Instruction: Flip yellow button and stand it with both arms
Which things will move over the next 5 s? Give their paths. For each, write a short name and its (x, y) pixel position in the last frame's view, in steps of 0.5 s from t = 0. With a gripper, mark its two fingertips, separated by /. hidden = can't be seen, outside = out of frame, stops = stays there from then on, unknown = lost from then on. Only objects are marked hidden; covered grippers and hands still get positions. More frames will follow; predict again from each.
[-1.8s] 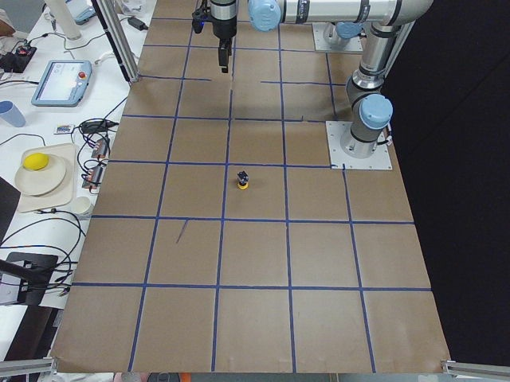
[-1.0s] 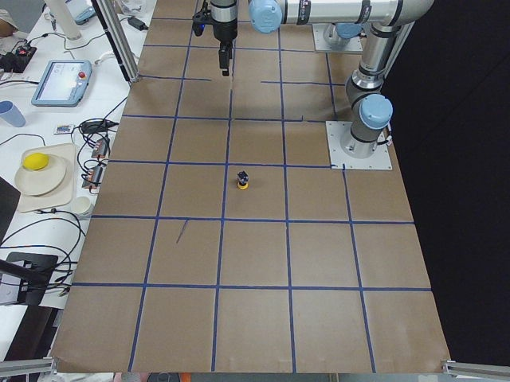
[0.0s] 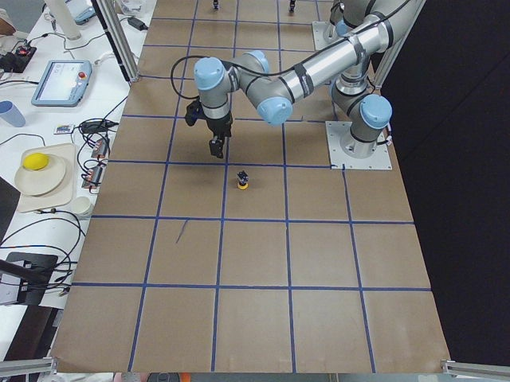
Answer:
yellow and black push button: (243, 180) (243, 180) (243, 180) (241, 178) (235, 174) (226, 151) hidden (214, 33) hidden hidden hidden
robot's left gripper: (221, 156)/(229, 137) (225, 183)/(238, 166) (232, 185)/(247, 171) (235, 186)/(246, 176) (234, 180)/(240, 175) (225, 158)/(230, 153) (215, 106)/(219, 99) (214, 55)/(216, 46) (217, 18)/(217, 8) outside outside

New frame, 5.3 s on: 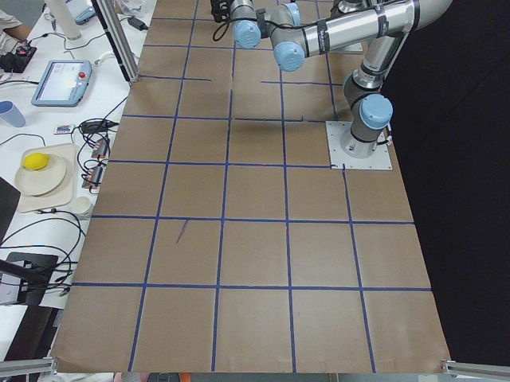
robot's left gripper: outside outside outside outside outside (232, 14)/outside (222, 46)/(218, 20) (219, 80)/(217, 59) (219, 91)/(218, 74) (221, 71)/(222, 54) (225, 58)/(228, 42)

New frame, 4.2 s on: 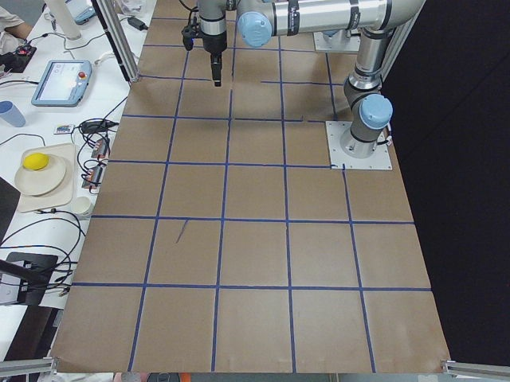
robot's left gripper: (219, 85)/(219, 69) (224, 62)/(226, 46) (225, 59)/(228, 43) (228, 64)/(229, 47) stops
robot's right gripper: outside outside outside outside outside (250, 0)/outside outside outside outside outside outside

